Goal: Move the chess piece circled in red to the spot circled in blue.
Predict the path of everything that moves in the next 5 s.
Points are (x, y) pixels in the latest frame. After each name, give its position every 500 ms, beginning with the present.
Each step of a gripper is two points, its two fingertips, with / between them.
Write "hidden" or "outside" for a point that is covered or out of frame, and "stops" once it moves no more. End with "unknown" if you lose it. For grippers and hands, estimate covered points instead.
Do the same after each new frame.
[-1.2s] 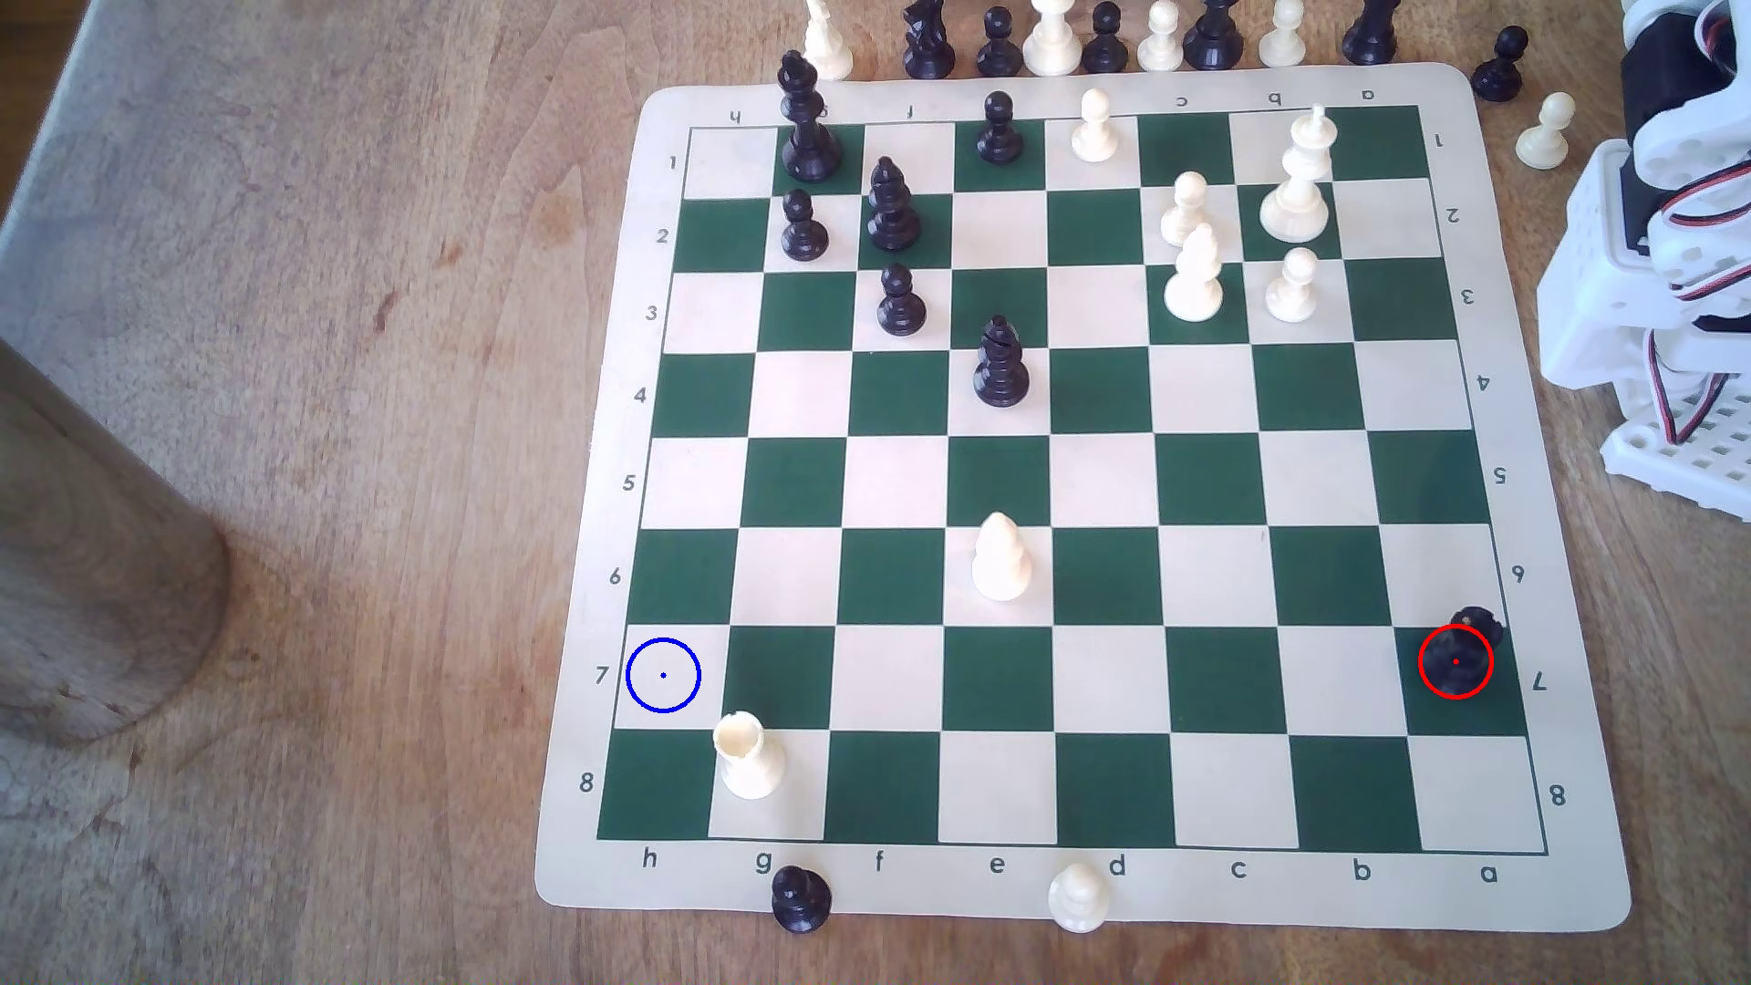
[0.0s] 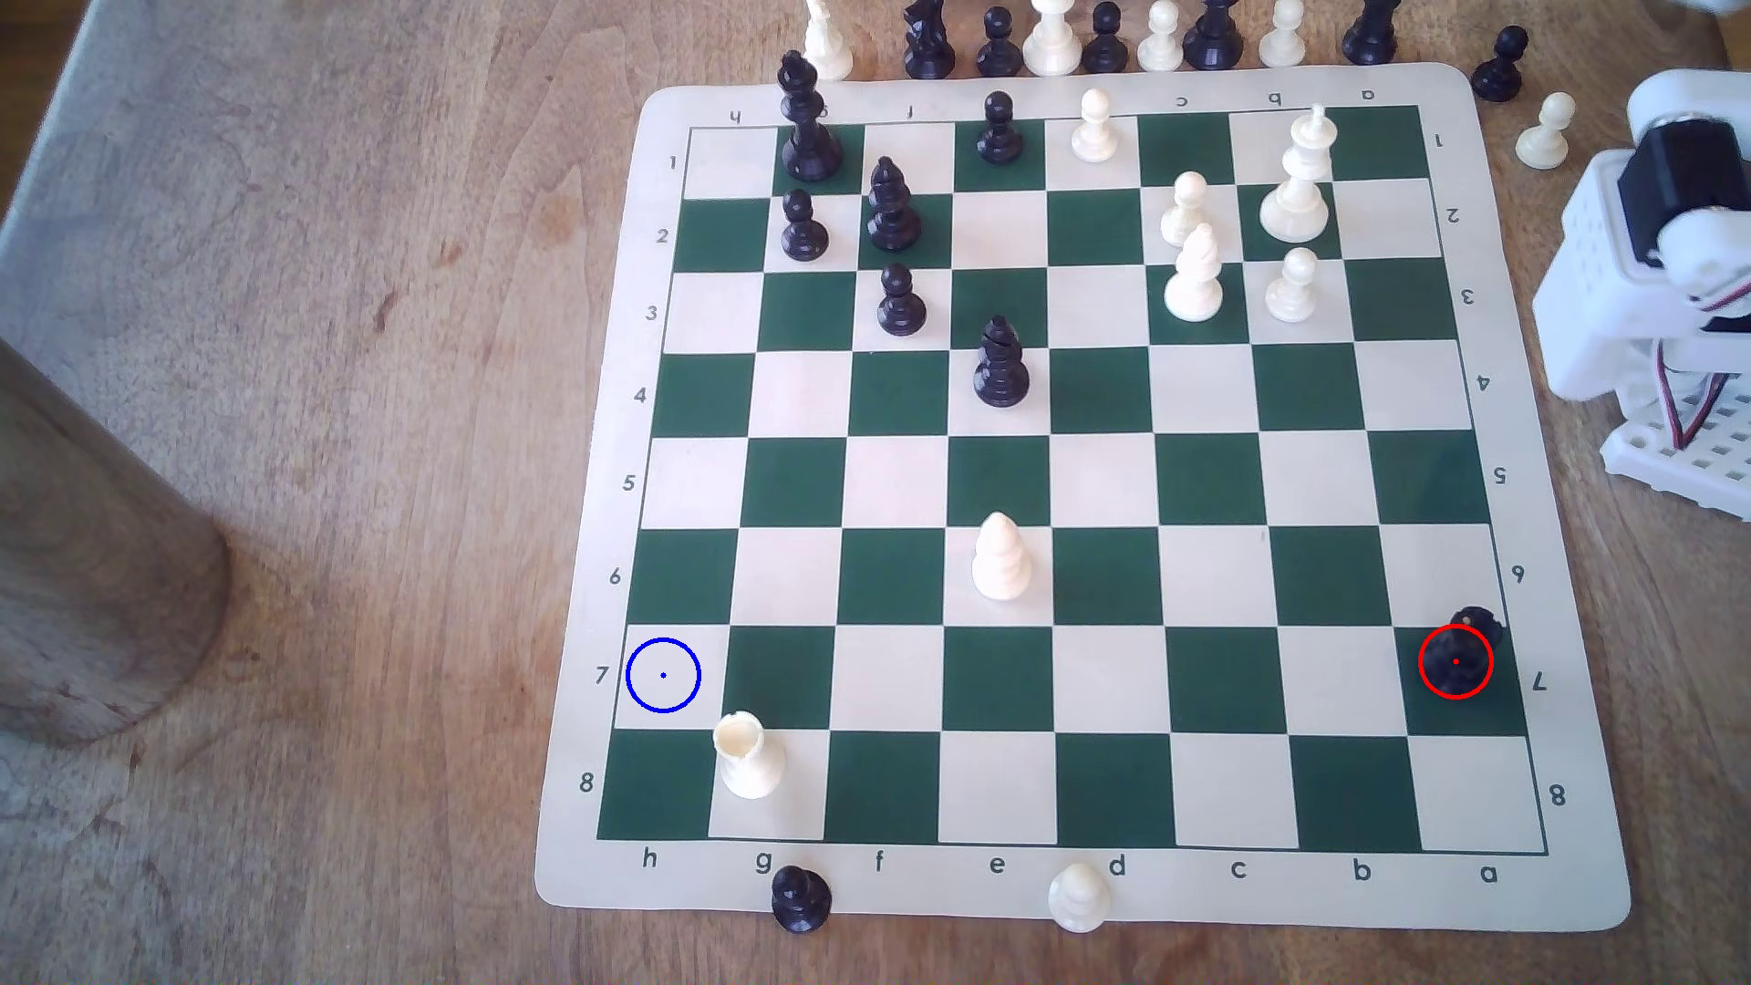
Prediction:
black chess piece: (1464, 648) (1464, 648) (1464, 648) (1464, 648) (1464, 648) (1464, 648) (1464, 648) (1464, 648) (1436, 640) (1274, 616) (989, 614)
gripper: outside (1463, 372)/(1409, 303) (1525, 509)/(1454, 448) (1522, 587)/(1461, 537) (1509, 603)/(1453, 552) (1476, 658)/(1423, 606) (1494, 670)/(1444, 622) (1475, 666)/(1442, 632) (1477, 661)/(1457, 641) (1283, 627)/(1265, 602) (982, 622)/(972, 596)

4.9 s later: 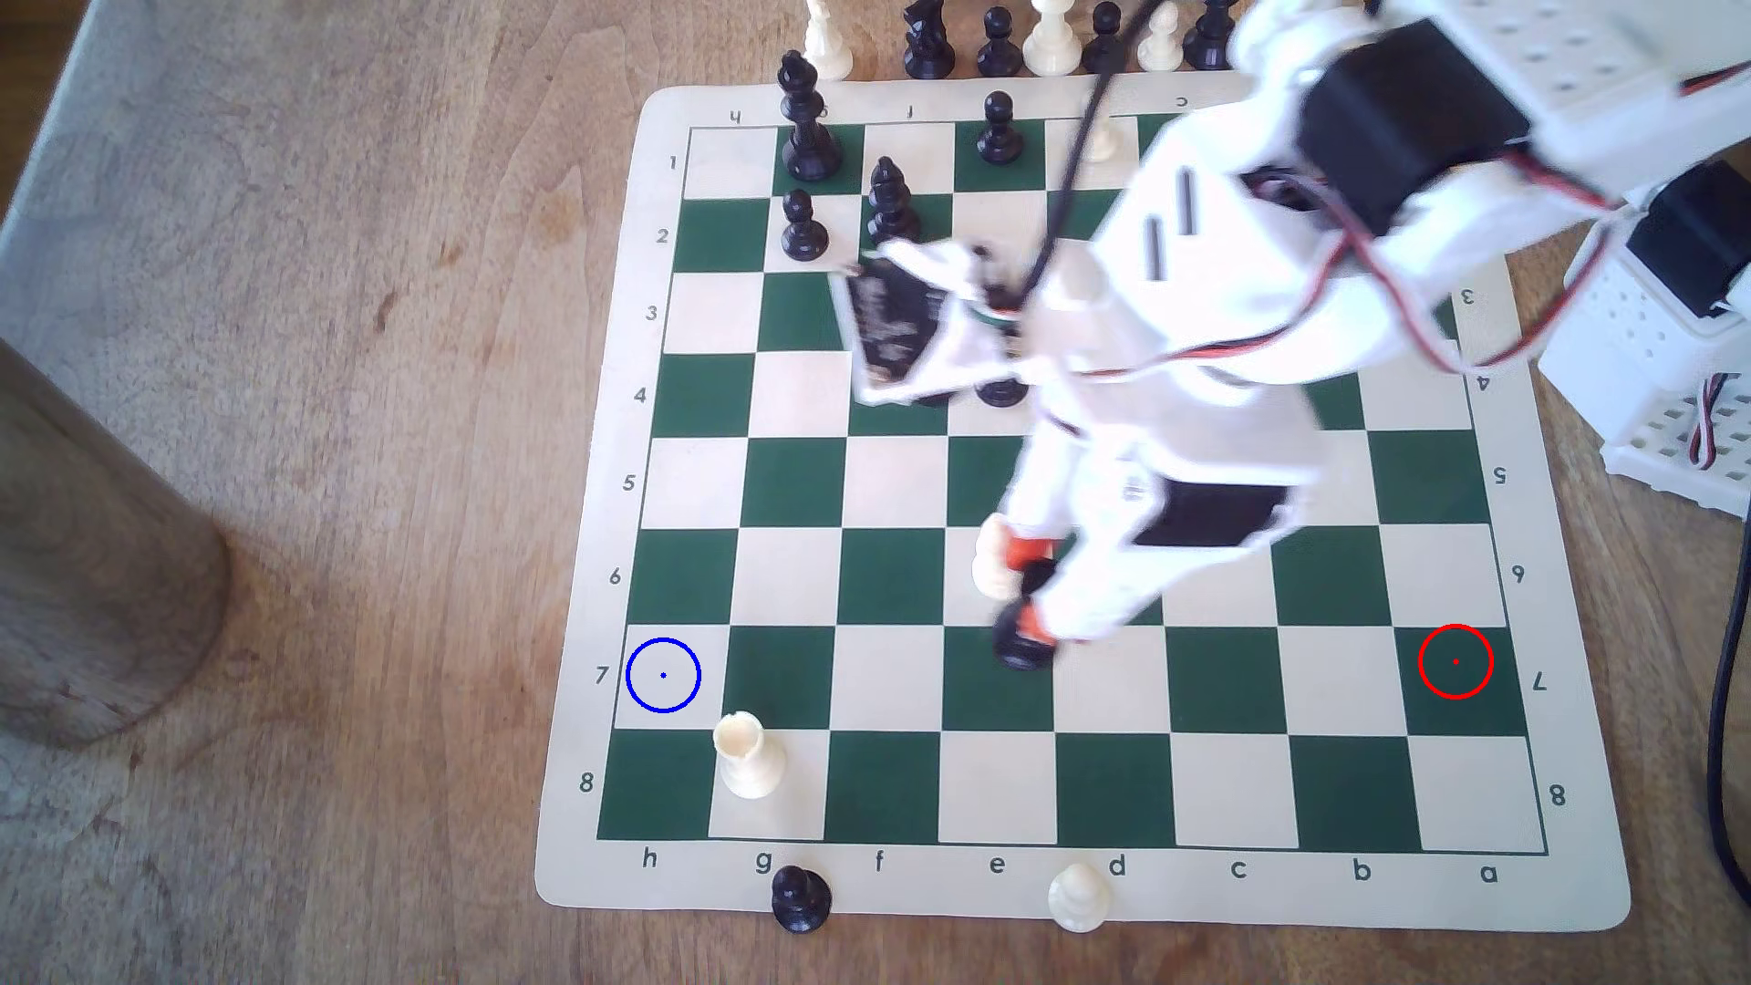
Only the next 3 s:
black chess piece: (1032, 616) (819, 608) (721, 609) (699, 617) (684, 624) (677, 632) (670, 640)
gripper: (1037, 623)/(1026, 597) (802, 581)/(799, 557) (702, 613)/(700, 589) (693, 593)/(692, 571) (691, 626)/(690, 604) (662, 639)/(660, 616) (700, 647)/(697, 624)

